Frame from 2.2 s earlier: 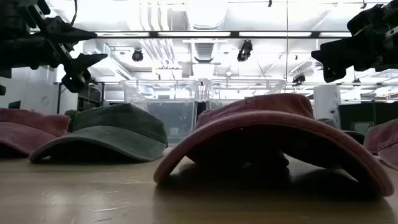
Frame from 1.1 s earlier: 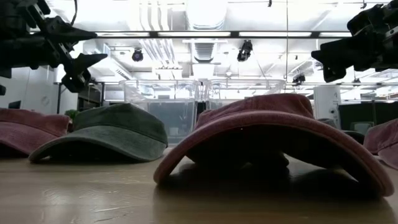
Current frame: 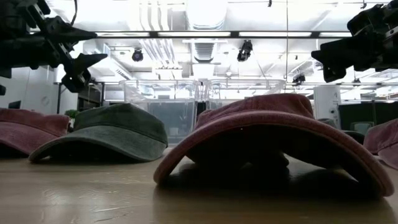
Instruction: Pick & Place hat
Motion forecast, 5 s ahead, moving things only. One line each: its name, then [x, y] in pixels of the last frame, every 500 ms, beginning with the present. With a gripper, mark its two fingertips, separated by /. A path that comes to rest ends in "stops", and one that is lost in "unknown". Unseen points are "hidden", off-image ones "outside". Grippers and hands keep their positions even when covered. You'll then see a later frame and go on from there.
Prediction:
robot's right gripper: [321, 48]/[313, 54] [321, 48]/[313, 54] outside/[322, 9] outside outside outside/[336, 5] [340, 52]/[335, 58] [365, 73]/[357, 78] [368, 83]/[362, 86] [382, 92]/[373, 95] [370, 101]/[358, 98]

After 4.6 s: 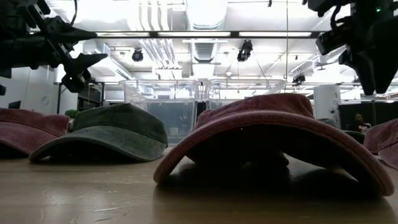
robot's right gripper: [383, 94]/[372, 96] [374, 109]/[362, 104] [368, 128]/[356, 120] [364, 131]/[355, 123] [335, 123]/[333, 120] [328, 108]/[324, 110] [325, 135]/[328, 129] [333, 128]/[335, 119] [342, 139]/[344, 127] [348, 134]/[350, 122] [344, 135]/[347, 122]

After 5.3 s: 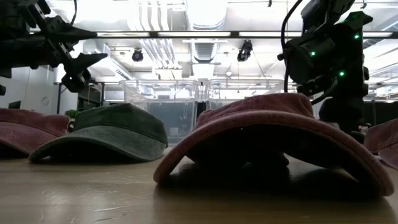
robot's right gripper: [348, 134]/[351, 121] [358, 136]/[358, 124] [355, 144]/[356, 132] [355, 145]/[357, 133] [352, 147]/[356, 135] [348, 142]/[354, 131] [346, 141]/[352, 130] [356, 152]/[363, 138] [344, 142]/[353, 129] [344, 138]/[351, 126] [343, 131]/[346, 125]

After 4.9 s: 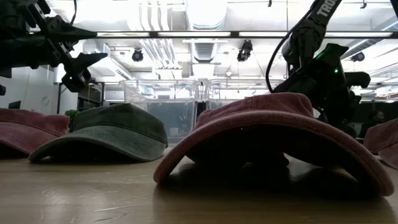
dark green cap: hidden [326, 136] [333, 114] [331, 122] [329, 129] [327, 134] stops
robot's right gripper: [343, 132]/[348, 125] [339, 124]/[339, 124] [351, 96]/[352, 96] [349, 86]/[349, 86] [330, 65]/[330, 65] [337, 68]/[337, 68] [343, 74]/[346, 73] [342, 88]/[355, 83] [321, 102]/[338, 100] [314, 121]/[331, 118] [318, 144]/[335, 139]

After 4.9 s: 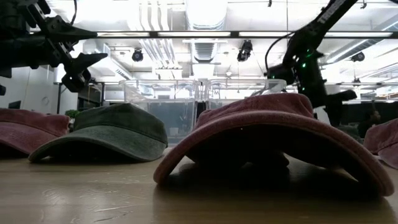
dark green cap: [328, 136] [328, 137] [326, 130] [322, 93] [319, 57] [286, 26] [245, 17] [232, 20] [237, 40] [246, 57] [250, 65]
robot's right gripper: [318, 140]/[335, 135] [321, 149]/[333, 145] [323, 133]/[323, 133] [334, 97]/[334, 97] [324, 47]/[324, 47] [286, 6]/[286, 6] [249, 0]/[249, 0] [240, 2]/[240, 3] [243, 21]/[243, 22] [251, 42]/[251, 42] [247, 42]/[248, 43]

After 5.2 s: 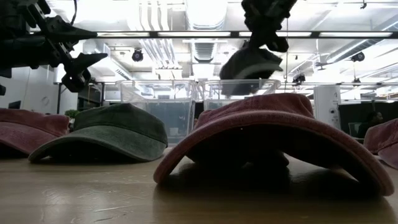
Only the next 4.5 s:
dark green cap: [250, 70] [243, 71] [241, 71] [242, 72] [245, 78] [243, 83] [243, 99] [246, 114] stops
robot's left gripper: [102, 56]/[93, 38] [102, 56]/[93, 38] [102, 56]/[93, 38] [102, 56]/[93, 38] [102, 56]/[93, 38] [102, 56]/[93, 38] [102, 56]/[93, 38] [102, 56]/[93, 38] [102, 56]/[93, 38] [94, 6]/outside
robot's right gripper: [248, 51]/[248, 51] [243, 50]/[243, 50] [241, 50]/[241, 50] [242, 52]/[242, 52] [244, 57]/[244, 57] [242, 59]/[242, 59] [238, 68]/[240, 70] [238, 50]/[240, 54] outside outside

